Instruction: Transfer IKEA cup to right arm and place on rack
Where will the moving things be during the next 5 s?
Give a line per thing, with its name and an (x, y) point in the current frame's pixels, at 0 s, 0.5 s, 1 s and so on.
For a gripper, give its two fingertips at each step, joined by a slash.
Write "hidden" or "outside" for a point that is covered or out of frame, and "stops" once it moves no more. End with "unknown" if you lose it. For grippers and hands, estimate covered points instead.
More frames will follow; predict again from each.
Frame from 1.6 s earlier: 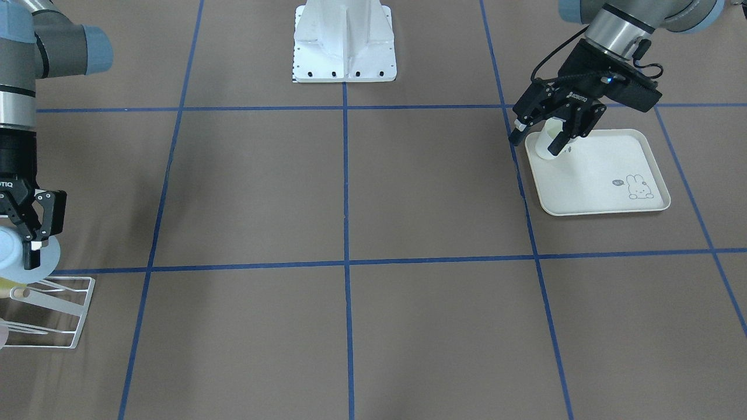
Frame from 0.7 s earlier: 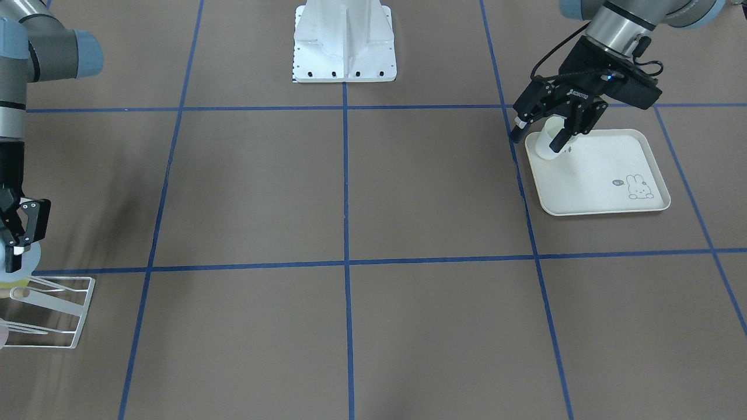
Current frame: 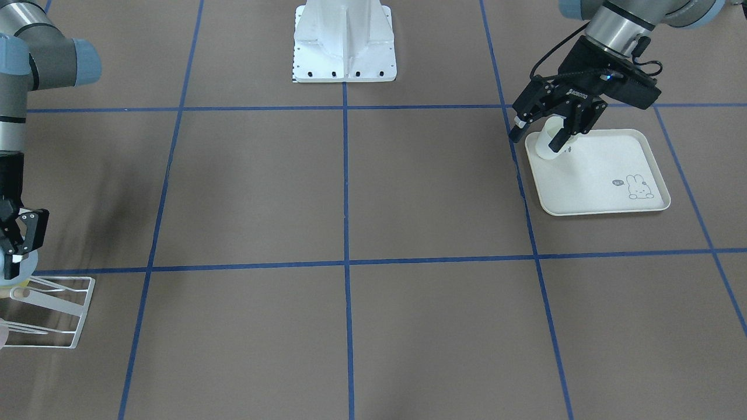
light blue cup: (6, 258) (6, 257) (6, 257) (9, 257) (14, 258) (16, 259) (18, 259) (20, 260) (28, 264) (33, 268) (34, 271)
robot's right gripper: (7, 279)/outside (4, 279)/outside (6, 279)/outside (12, 279)/outside (21, 277)/outside (24, 276)/outside (26, 277)/outside (26, 278)/outside (24, 280)/outside (32, 276)/outside (53, 262)/outside

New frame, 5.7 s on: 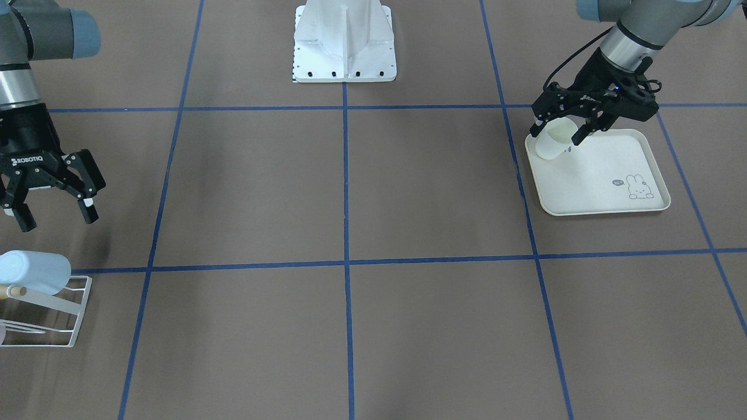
white cup: (554, 138) (554, 138) (554, 138) (554, 138) (554, 138) (554, 138) (554, 138) (554, 138) (575, 155) (599, 174) (603, 188)
robot's left gripper: (573, 142)/(535, 133) (587, 130)/(550, 119) (602, 136)/(565, 125) (604, 140)/(569, 132) (601, 143)/(570, 136) (593, 142)/(563, 135) (577, 139)/(567, 137) (572, 137)/(570, 137) (609, 147)/(608, 147) (645, 165)/(644, 165) (620, 178)/(619, 178)
robot's right gripper: (95, 220)/(38, 228) (151, 187)/(107, 201) (210, 162)/(173, 179) (231, 152)/(195, 171) (232, 152)/(196, 170) (233, 153)/(197, 171) (232, 153)/(196, 171) (232, 153)/(196, 171) (236, 149)/(200, 168) (264, 137)/(231, 159) (293, 134)/(263, 156)

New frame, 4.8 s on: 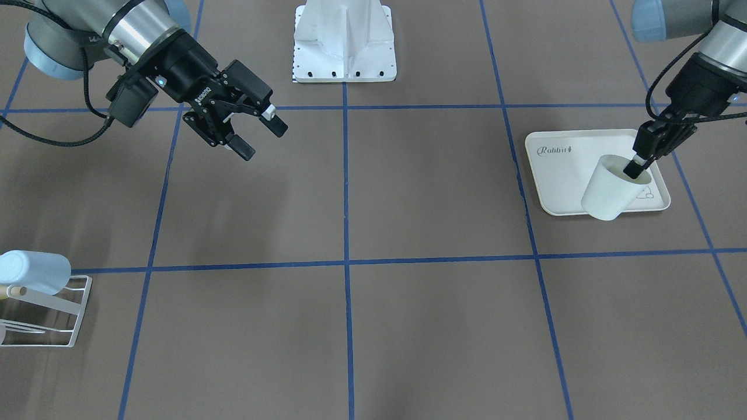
white cup: (614, 187) (581, 190) (543, 180) (494, 136) (456, 129) (419, 127) (382, 125) (368, 123) (360, 122) (355, 120) (350, 118)
robot's left gripper: (632, 175)/(631, 176) (588, 183)/(588, 183) (557, 178)/(557, 178) (500, 136)/(501, 135) (434, 101)/(435, 101) (396, 114)/(397, 113) (383, 121)/(384, 121) (372, 119)/(372, 119) (356, 115)/(357, 115) (353, 114)/(353, 114) (351, 112)/(351, 113)
robot's right gripper: (283, 135)/(253, 157) (316, 125)/(287, 150) (344, 107)/(322, 137) (350, 94)/(337, 126) (346, 99)/(338, 133) (345, 102)/(338, 136) (349, 111)/(342, 143) (349, 117)/(341, 148) stops

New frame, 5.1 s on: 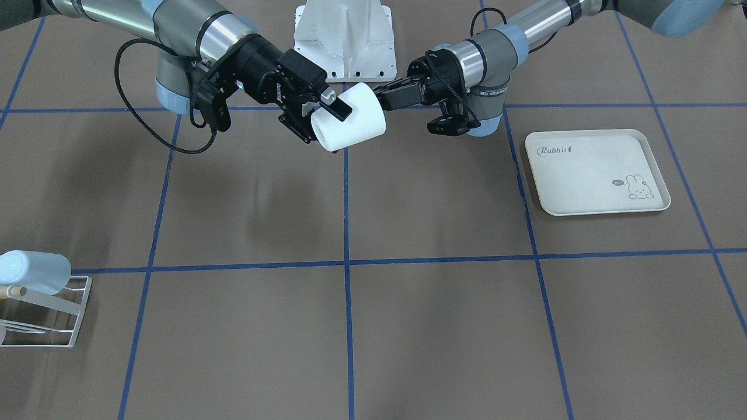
white cup: (349, 118) (348, 117) (348, 116) (338, 124) (285, 178) (231, 232) hidden hidden hidden hidden (0, 320)
robot's left gripper: (350, 112)/(351, 112) (349, 112)/(350, 112) (348, 112)/(350, 112) (347, 111)/(368, 102) (351, 115)/(371, 101) (352, 133)/(358, 112) (353, 136)/(337, 115) (377, 126)/(349, 105) (397, 124)/(366, 106) stops
robot's right gripper: (349, 119)/(341, 149) (350, 122)/(342, 151) (351, 128)/(345, 150) (347, 129)/(341, 151) (309, 165)/(304, 188) (231, 251)/(211, 264) (64, 326)/(29, 325) outside outside outside outside

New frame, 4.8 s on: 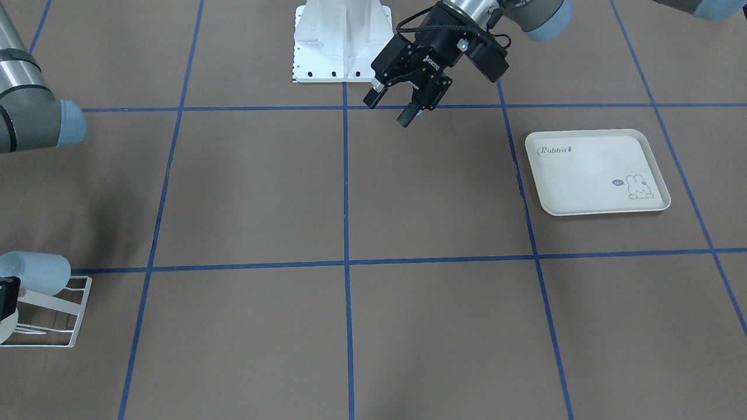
white cup: (0, 320) (0, 321) (0, 322) (5, 325) (12, 329) stops
robot's left gripper: (400, 125)/(370, 107) (399, 123)/(369, 105) (398, 119)/(368, 100) (398, 119)/(368, 100) (398, 117)/(367, 98) (398, 113)/(368, 93) (425, 111)/(389, 90) (487, 120)/(446, 98) (608, 135)/(562, 114) (727, 162)/(672, 144) outside

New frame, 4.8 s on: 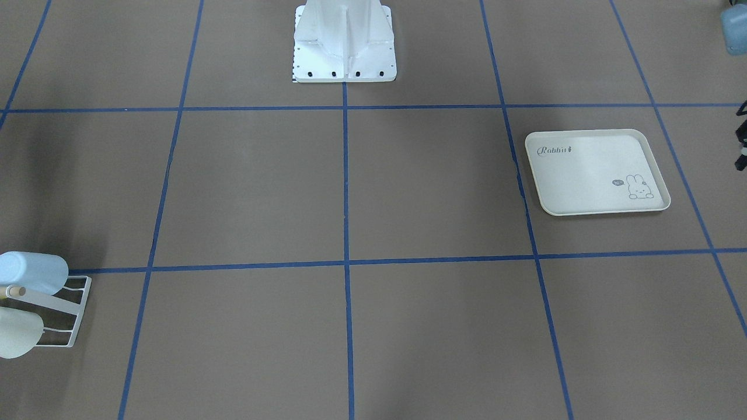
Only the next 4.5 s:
robot's left gripper: outside/(738, 168) outside outside outside outside outside outside outside outside outside

